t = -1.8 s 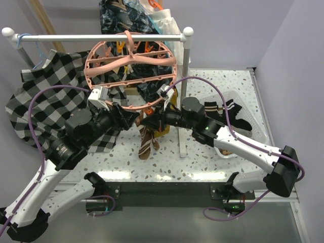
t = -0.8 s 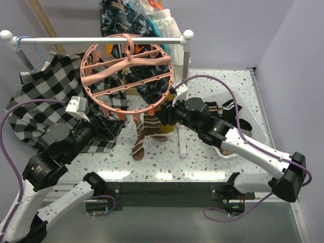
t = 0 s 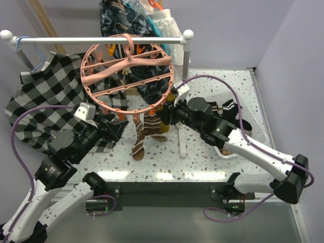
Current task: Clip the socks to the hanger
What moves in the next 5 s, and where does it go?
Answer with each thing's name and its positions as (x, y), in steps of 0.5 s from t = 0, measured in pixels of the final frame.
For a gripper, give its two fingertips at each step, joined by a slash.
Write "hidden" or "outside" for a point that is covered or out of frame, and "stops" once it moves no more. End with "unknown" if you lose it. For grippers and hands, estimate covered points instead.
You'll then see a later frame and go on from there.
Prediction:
brown striped sock: (153, 127) (157, 126) (161, 119) (162, 120) (161, 120) (161, 120) (160, 121) stops
brown striped sock: (139, 141) (141, 141) (147, 140) stops
black sock with striped cuff: (214, 116) (214, 116) hidden hidden hidden hidden hidden hidden hidden (220, 125) (220, 124)
robot's left gripper: (115, 114)/(127, 120) (118, 114)/(130, 120) (122, 114)/(135, 121) (126, 111)/(137, 117) (129, 110)/(139, 115) (131, 111)/(141, 116) (133, 112)/(137, 114) (133, 112)/(136, 114) (129, 112)/(132, 113) stops
robot's right gripper: (157, 112)/(164, 107) (161, 106)/(169, 102) (165, 102)/(172, 98) (165, 102)/(172, 98) (165, 102)/(172, 98) (164, 102)/(171, 98) (163, 103)/(171, 98) (166, 105)/(173, 101) (193, 106)/(202, 103) (207, 104)/(213, 105) (205, 109)/(209, 110)

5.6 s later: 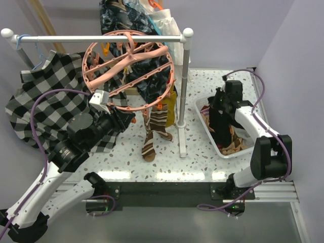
black sock with striped cuff: (219, 123) (219, 123) (220, 126) (220, 127) (220, 127) (220, 127) (222, 122) (218, 94) (177, 134) (157, 144) (152, 143)
robot's right gripper: (212, 104)/(212, 104) (213, 103)/(213, 103) (211, 113)/(214, 114) (214, 111)/(218, 112) (215, 111)/(219, 112) (215, 114)/(220, 116) (218, 105)/(218, 105) (216, 80)/(216, 80) (171, 118)/(171, 118) (147, 133)/(147, 133) (145, 125)/(145, 125)

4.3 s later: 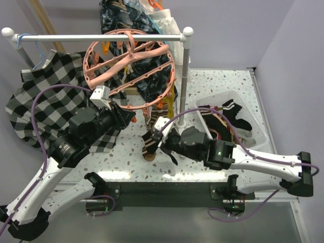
black sock with striped cuff: (159, 145) (154, 144) (149, 142) (148, 143) (147, 143) (147, 143) (147, 143) (147, 143) (145, 143) (141, 142) (140, 141)
robot's right gripper: (151, 135)/(151, 135) (147, 125)/(147, 125) (142, 126)/(142, 126) (139, 126)/(139, 126) (138, 126)/(138, 126) (138, 127)/(138, 127) (138, 128)/(138, 128) (138, 126)/(138, 126) (136, 125)/(136, 125) (132, 126)/(132, 126) (133, 121)/(133, 121)

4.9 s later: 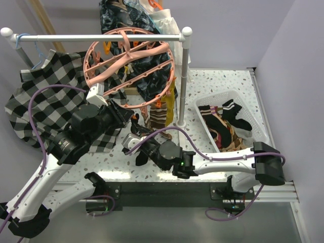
pink round clip hanger: (129, 68) (128, 69) (125, 72) (126, 72) (123, 74) (123, 74) (123, 74) (123, 75) (124, 74) stops
brown striped sock: (159, 121) (159, 121) (159, 121) (165, 115) stops
brown striped sock: (149, 138) (149, 137) (149, 137) (156, 134) stops
black sock with striped cuff: (140, 141) (141, 141) (140, 141) (146, 128) stops
robot's left gripper: (129, 112)/(132, 111) (128, 113)/(133, 111) (122, 116)/(135, 113) (111, 117)/(124, 117) (112, 117)/(125, 120) (117, 115)/(131, 123) (120, 112)/(133, 119) (124, 110)/(133, 115) (129, 112)/(130, 113) stops
robot's right gripper: (133, 122)/(133, 122) (133, 121)/(133, 121) (133, 121)/(136, 117) (141, 114)/(151, 104) (144, 113)/(155, 103) (143, 115)/(154, 104) (145, 113)/(155, 103) (144, 114)/(155, 103) (145, 114)/(155, 104) (149, 119)/(162, 105) (184, 110)/(200, 103)

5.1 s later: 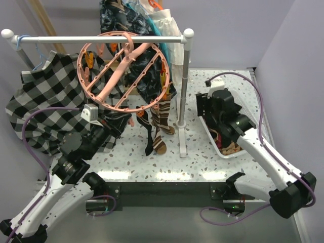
black sock with striped cuff: (216, 125) (216, 125) (216, 125) (216, 125) (217, 125) (216, 121) (218, 110) (216, 122) (201, 116) (154, 140) (142, 137)
tan and maroon sock: (214, 125) (214, 125) (214, 125) (214, 125) (214, 125) (213, 123) (209, 113) stops
robot's right gripper: (199, 105)/(214, 101) (204, 107)/(212, 108) (204, 111)/(206, 111) (205, 108)/(208, 109) (204, 112)/(205, 112) (208, 105)/(208, 105) (213, 92)/(213, 92) (217, 115)/(217, 115) (199, 103)/(199, 103) (151, 128)/(151, 128) (137, 132)/(137, 132)

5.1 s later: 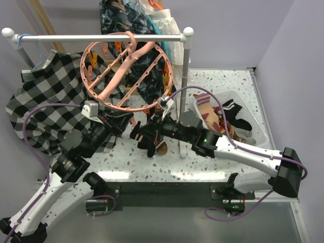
black sock with striped cuff: (141, 136) (142, 135) (142, 135) (141, 134) (141, 134) (140, 134) (140, 134) (141, 134) (142, 134) (133, 133) (131, 135)
robot's left gripper: (130, 112)/(132, 112) (131, 112)/(132, 113) (131, 112)/(132, 113) (130, 112)/(132, 113) (130, 112)/(132, 113) (129, 112)/(131, 113) (129, 112)/(131, 113) (130, 112)/(131, 113) (126, 111)/(135, 115) (111, 114)/(126, 120) (74, 129)/(90, 131)
robot's right gripper: (137, 130)/(137, 130) (138, 127)/(138, 127) (138, 126)/(138, 126) (137, 126)/(137, 126) (136, 126)/(136, 126) (136, 126)/(136, 126) (138, 124)/(138, 124) (137, 123)/(137, 123) (137, 121)/(138, 121) (138, 124)/(148, 116) (185, 117)/(203, 107)

